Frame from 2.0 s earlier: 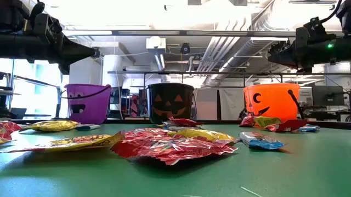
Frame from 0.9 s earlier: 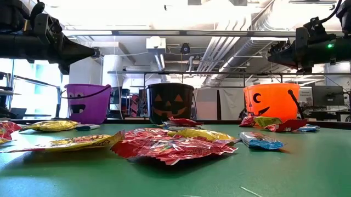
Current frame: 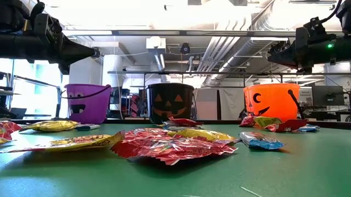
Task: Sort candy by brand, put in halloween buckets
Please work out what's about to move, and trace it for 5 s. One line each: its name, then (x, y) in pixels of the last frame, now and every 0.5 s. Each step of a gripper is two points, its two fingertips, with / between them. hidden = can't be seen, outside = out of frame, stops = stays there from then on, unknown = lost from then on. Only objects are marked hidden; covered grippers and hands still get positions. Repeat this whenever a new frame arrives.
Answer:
robot's right gripper: (268, 60)/(268, 60) (268, 60)/(268, 60) (268, 61)/(268, 61) (268, 60)/(268, 61) (268, 61)/(268, 61) (268, 61)/(268, 61) (268, 60)/(268, 60) (266, 53)/(266, 53) (262, 38)/(262, 38) (249, 14)/(249, 14) (218, 29)/(219, 33)

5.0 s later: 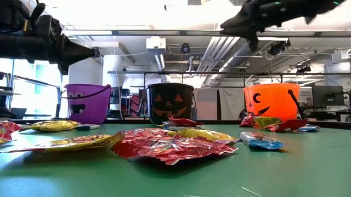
yellow candy packet: hidden hidden hidden hidden hidden hidden hidden hidden (181, 122) (171, 91) (149, 38)
robot's right gripper: (218, 29)/(219, 33) (188, 35)/(190, 44) (170, 76)/(174, 81) (172, 106)/(176, 104) (166, 110)/(169, 108) (167, 114)/(170, 113) (172, 114)/(183, 114) (175, 124)/(187, 123) (181, 124)/(182, 124) (166, 90)/(166, 90) (146, 30)/(146, 30)

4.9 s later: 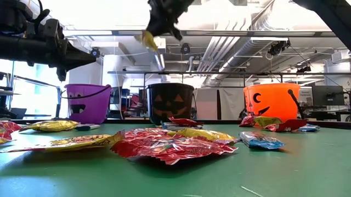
yellow candy packet: (146, 40) (158, 31) hidden hidden hidden hidden hidden hidden hidden hidden hidden
robot's right gripper: (145, 37)/(145, 37) (159, 31)/(159, 31) (166, 63)/(166, 63) (166, 86)/(166, 86) (168, 99)/(169, 99) (165, 84)/(171, 85) (156, 57)/(157, 57) (143, 57)/(143, 57) (176, 56)/(176, 56) (242, 63)/(242, 63) outside

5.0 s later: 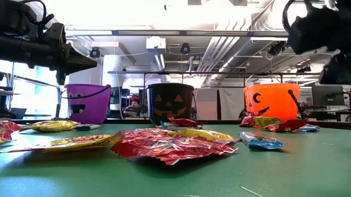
yellow candy packet: hidden hidden hidden hidden hidden hidden hidden (341, 138) (340, 137) (339, 136) (324, 136)
robot's left gripper: (97, 65)/(97, 65) (97, 65)/(97, 65) (97, 65)/(97, 65) (96, 63)/(96, 63) (94, 59)/(94, 58) (95, 66)/(95, 66) (96, 70)/(96, 70) (96, 73)/(96, 72) (96, 80)/(96, 80) (95, 85)/(95, 85) (95, 89)/(95, 89)
robot's right gripper: outside outside outside outside outside outside outside (326, 109)/(324, 109) outside outside outside/(331, 143)

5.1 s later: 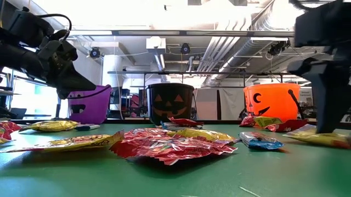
yellow candy packet: (320, 137) (290, 110) (254, 90) (208, 81) (172, 74) hidden hidden hidden hidden hidden hidden
robot's left gripper: (95, 89)/(95, 89) (95, 88)/(95, 88) (96, 89)/(96, 89) (97, 90)/(97, 90) (97, 90)/(97, 90) (97, 93)/(97, 93) (96, 98)/(96, 97) (87, 91)/(87, 91) (80, 98)/(80, 98) (75, 109)/(75, 108) (73, 115)/(71, 112)
robot's right gripper: outside/(325, 143) (309, 116)/(308, 116) (224, 70)/(224, 70) (174, 50)/(174, 50) (166, 76)/(166, 76) (167, 100)/(167, 100) (165, 99)/(169, 100) (164, 74)/(166, 75) (144, 60)/(144, 60) (138, 54)/(138, 54) (122, 48)/(122, 48)

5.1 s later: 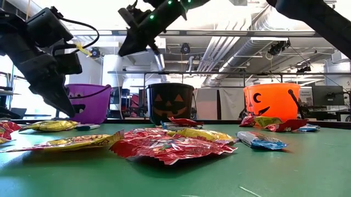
yellow candy packet: (50, 126) (50, 126) (50, 126) (50, 126) (50, 126) (45, 126) (40, 125) (41, 121) (72, 103) (120, 72) (155, 58)
robot's left gripper: (74, 116)/(72, 113) (69, 124)/(67, 120) (66, 126)/(65, 124) (71, 110)/(71, 109) (68, 124)/(67, 120) (74, 125)/(71, 123) (69, 133)/(65, 131) (65, 125)/(65, 125) (91, 99)/(91, 99) (134, 64)/(134, 64) (162, 51)/(162, 51)
robot's right gripper: (120, 54)/(120, 54) (144, 40)/(144, 40) (190, 41)/(190, 41) (200, 44)/(200, 44) (204, 44)/(204, 44) (206, 45)/(207, 47) (204, 43)/(208, 51) (204, 46)/(207, 51) (204, 47)/(207, 51) stops

